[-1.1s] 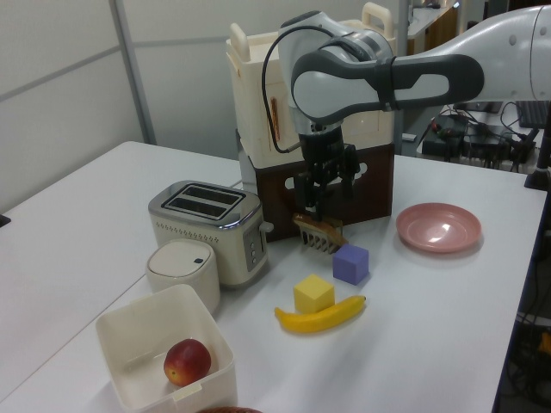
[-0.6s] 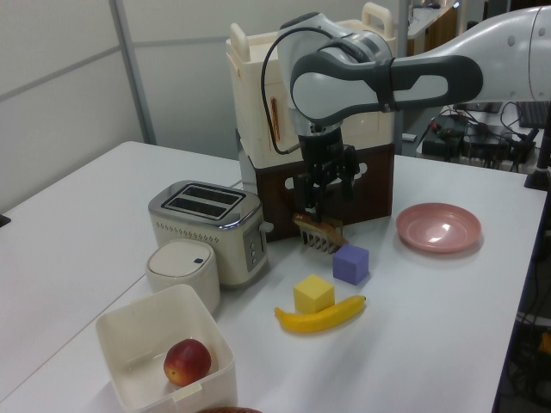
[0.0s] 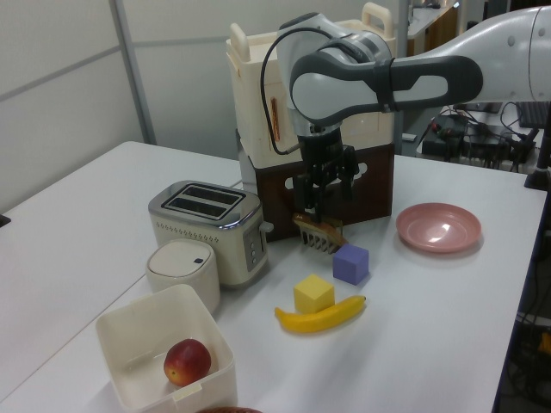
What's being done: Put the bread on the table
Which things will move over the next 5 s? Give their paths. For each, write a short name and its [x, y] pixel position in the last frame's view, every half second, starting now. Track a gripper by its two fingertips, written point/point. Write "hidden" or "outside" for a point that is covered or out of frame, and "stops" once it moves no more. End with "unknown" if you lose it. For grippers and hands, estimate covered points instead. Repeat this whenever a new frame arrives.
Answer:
gripper: [347, 201]/[318, 223] [347, 201]/[318, 222] [349, 199]/[320, 220] [350, 197]/[321, 218] [350, 197]/[321, 218] [349, 198]/[321, 220] [342, 205]/[315, 229] [311, 242]/[286, 273] [302, 319]/[279, 364] [303, 411]/outside outside

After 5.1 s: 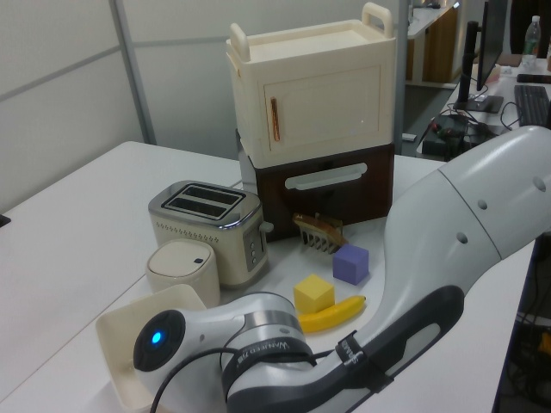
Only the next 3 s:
striped bread roll: hidden hidden hidden [313, 320] [283, 343] [273, 359] [272, 361]
gripper: outside outside [281, 405]/outside [319, 296]/[310, 311] [326, 281]/[303, 319] [343, 226]/[317, 255] [358, 190]/[329, 210]

